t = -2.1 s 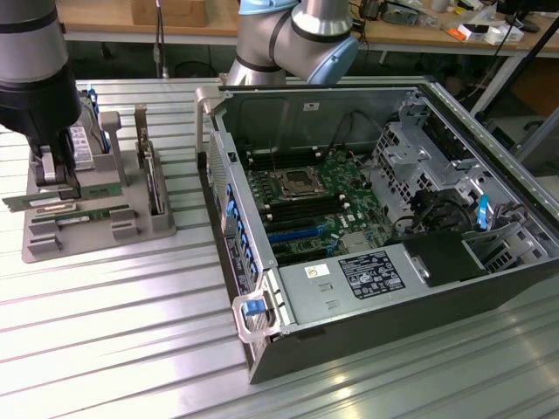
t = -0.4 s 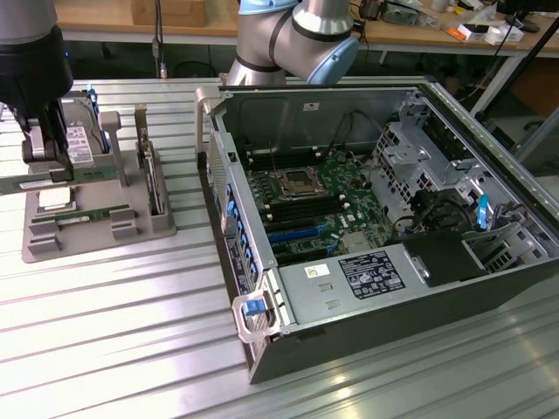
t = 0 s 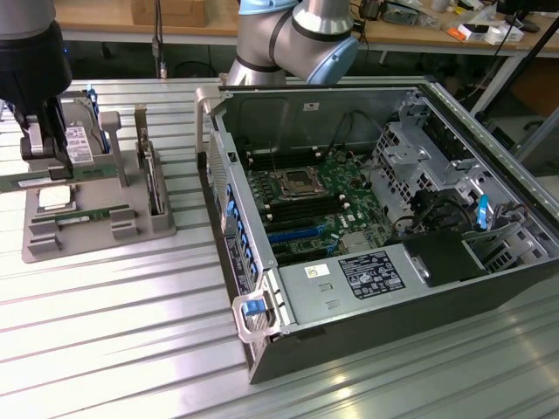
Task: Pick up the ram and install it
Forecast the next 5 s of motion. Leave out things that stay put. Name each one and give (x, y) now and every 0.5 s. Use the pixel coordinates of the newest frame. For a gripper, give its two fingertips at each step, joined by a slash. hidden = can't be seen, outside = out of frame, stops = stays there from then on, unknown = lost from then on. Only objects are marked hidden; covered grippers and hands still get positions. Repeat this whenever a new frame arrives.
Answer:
green RAM stick: (55, 178) (53, 174) (51, 169) (48, 163) (47, 159) (46, 155) (44, 150) (41, 145) (39, 140) (37, 135) (34, 130)
gripper: (63, 173)/(63, 175) (61, 169)/(62, 171) (59, 163)/(59, 166) (57, 158)/(57, 160) (55, 154)/(55, 156) (53, 149)/(53, 151) (51, 145)/(51, 147) (49, 139)/(49, 141) (47, 135)/(47, 137) (45, 130)/(45, 132) (43, 126)/(43, 128)

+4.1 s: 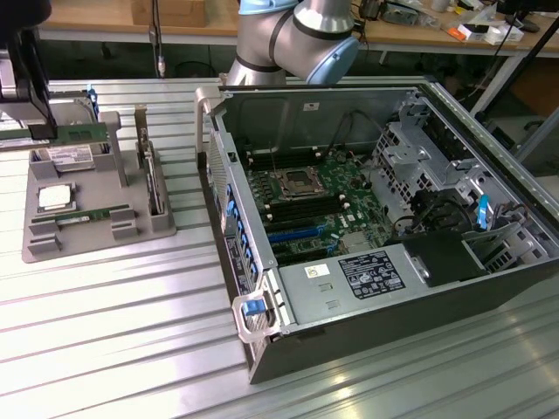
green RAM stick: (38, 139) (36, 134) (34, 129) (32, 124) (30, 119) (34, 119) (37, 118) (46, 118) (59, 117) (71, 117) (84, 116)
gripper: (47, 133)/(47, 135) (45, 129)/(45, 131) (43, 124)/(43, 126) (40, 118)/(40, 120) (39, 114)/(39, 116) (38, 114)/(38, 116) (43, 114)/(42, 116) (55, 113)/(55, 115) (67, 113)/(67, 115) (81, 112)/(81, 114) (94, 111)/(94, 113)

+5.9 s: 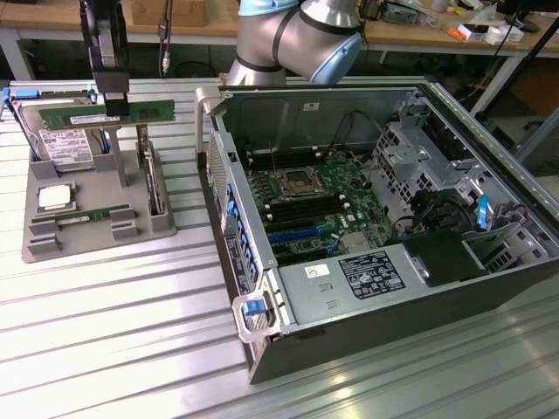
green RAM stick: (108, 114) (120, 114) (133, 114) (150, 113) (163, 113) (175, 112) (187, 112) (201, 111) (217, 110) (232, 110) (241, 110)
gripper: (118, 110)/(118, 112) (129, 110)/(129, 112) (144, 109)/(144, 111) (159, 109)/(159, 110) (172, 108)/(173, 110) (185, 107)/(186, 109) (196, 107)/(197, 109) (210, 106)/(210, 108) (223, 106)/(224, 108) (238, 105)/(239, 107) (248, 105)/(248, 106)

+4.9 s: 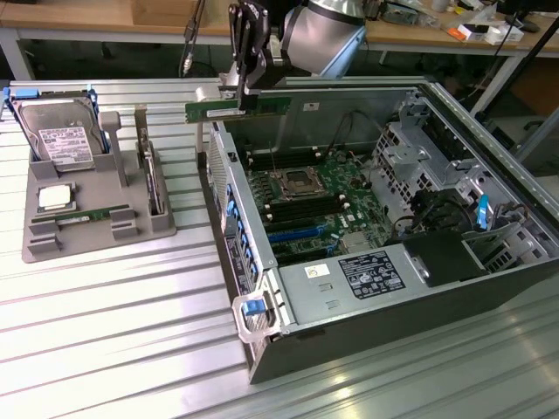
green RAM stick: (239, 110) (249, 109) (262, 108) (271, 108) (282, 108) (292, 107) (301, 107) (311, 107) (320, 106) (330, 106) (340, 105)
gripper: (246, 105)/(247, 106) (256, 104)/(257, 106) (269, 104)/(269, 106) (277, 103)/(278, 105) (288, 103)/(289, 105) (298, 103)/(299, 104) (307, 102)/(308, 104) (318, 102)/(319, 103) (329, 101)/(330, 103) (337, 101)/(338, 102) (346, 101)/(348, 102)

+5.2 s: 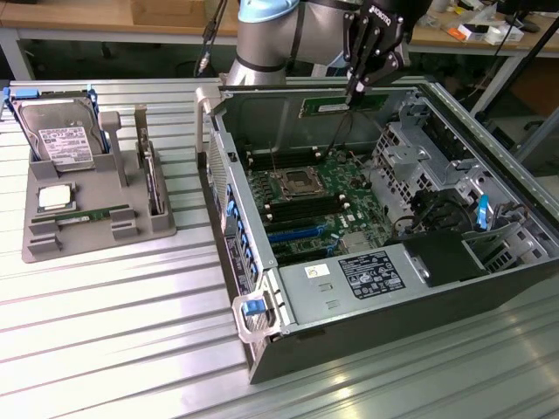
green RAM stick: (344, 105) (353, 105) (360, 105) (368, 104) (374, 104) (372, 106) (371, 108) (369, 109) (367, 111) (365, 115) (363, 118)
gripper: (350, 100)/(352, 102) (360, 100)/(362, 101) (367, 100)/(369, 101) (376, 99)/(378, 101) (382, 99)/(383, 101) (382, 99)/(383, 101) (381, 100)/(382, 101) (377, 102)/(378, 104) (372, 107)/(373, 109) (370, 111)/(371, 113) (369, 114)/(370, 115)

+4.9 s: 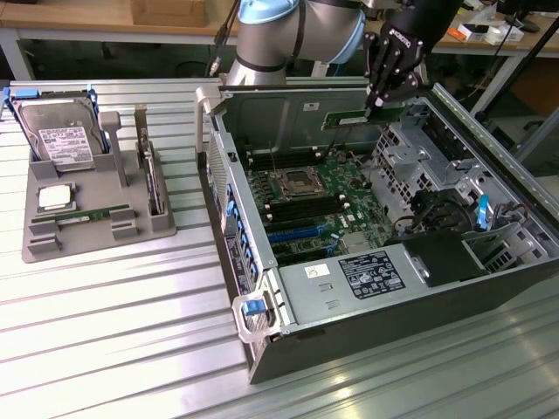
green RAM stick: (363, 118) (362, 121) (360, 124) (359, 127) (357, 131) (355, 134) (352, 139) (350, 143) (347, 146) (345, 149) (343, 151)
gripper: (369, 114)/(370, 115) (368, 116)/(369, 118) (366, 119)/(367, 120) (365, 121)/(366, 123) (363, 126)/(364, 127) (361, 130)/(362, 132) (357, 134)/(358, 136) (355, 137)/(356, 139) (352, 141)/(353, 143) (350, 144)/(351, 146) (349, 147)/(350, 149)

